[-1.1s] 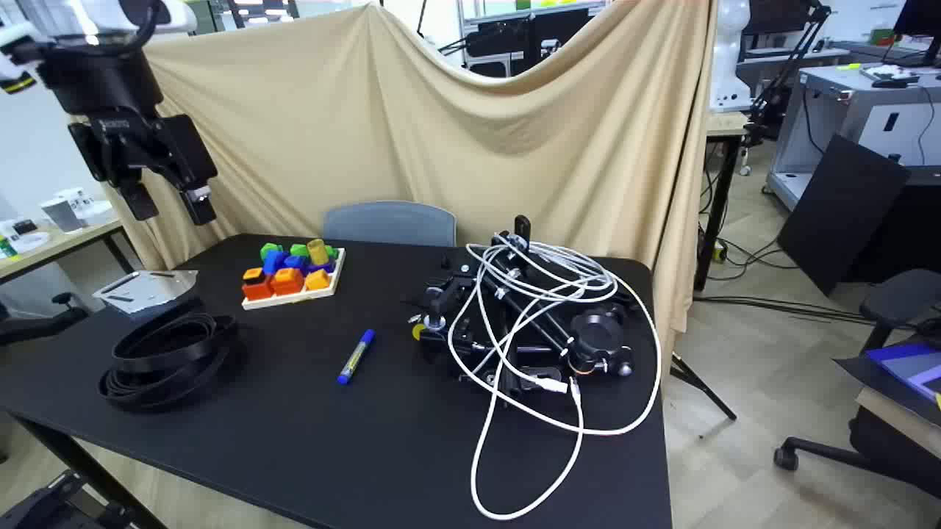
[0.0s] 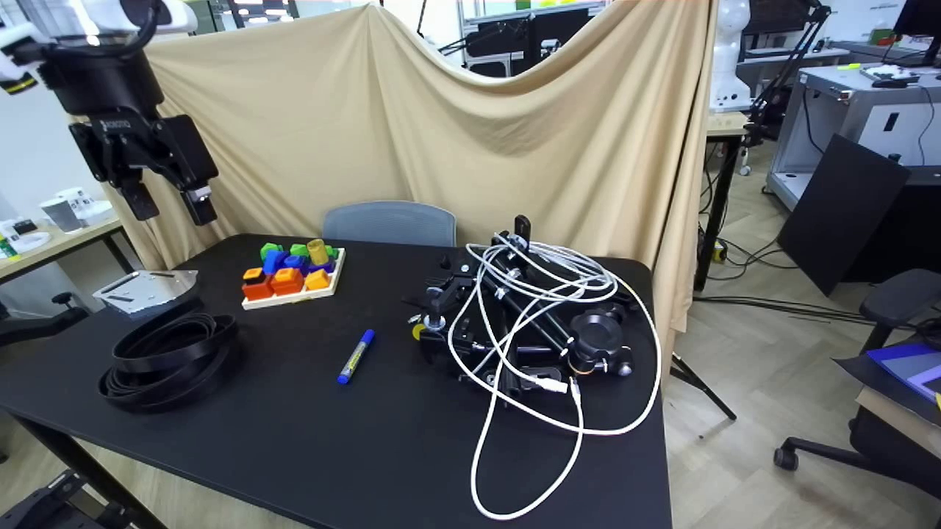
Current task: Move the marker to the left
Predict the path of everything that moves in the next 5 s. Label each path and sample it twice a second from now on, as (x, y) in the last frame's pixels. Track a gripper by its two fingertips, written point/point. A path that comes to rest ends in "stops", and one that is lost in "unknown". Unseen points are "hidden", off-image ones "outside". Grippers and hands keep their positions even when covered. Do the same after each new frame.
blue marker: (356, 357) (356, 357) (356, 357) (356, 357) (356, 357) (356, 357) (356, 357) (359, 355) (361, 350) (357, 321) (340, 303)
gripper: (207, 221)/(153, 217) (276, 219)/(227, 218) (322, 272)/(275, 271) (339, 300)/(292, 299) (345, 308)/(299, 306) (358, 340)/(316, 336) (369, 362)/(330, 355) (365, 363)/(346, 360) (367, 355)/(358, 354) (362, 322)/(353, 322) (343, 305)/(335, 305)

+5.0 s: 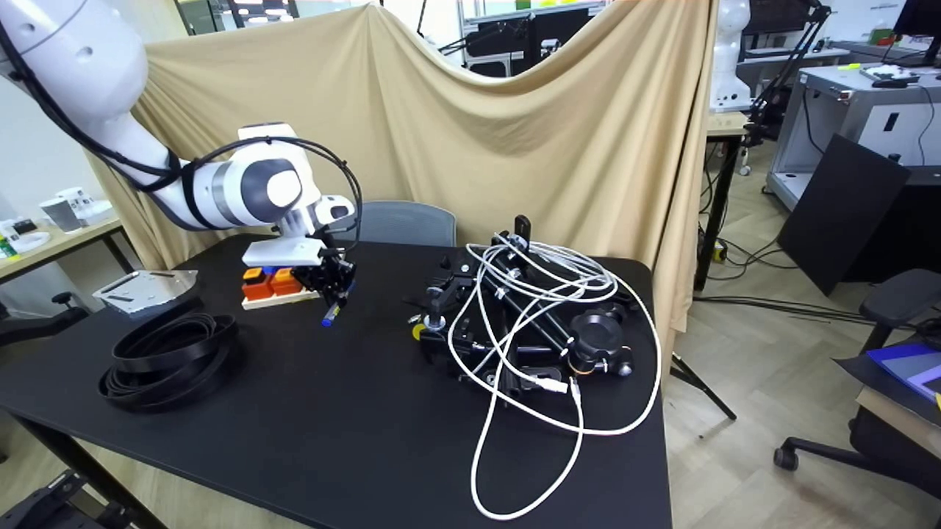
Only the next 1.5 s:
blue marker: (340, 303) (331, 313) stops
gripper: (343, 305)/(335, 305) (334, 316)/(326, 315) (340, 322)/(327, 321) (345, 312)/(314, 309)

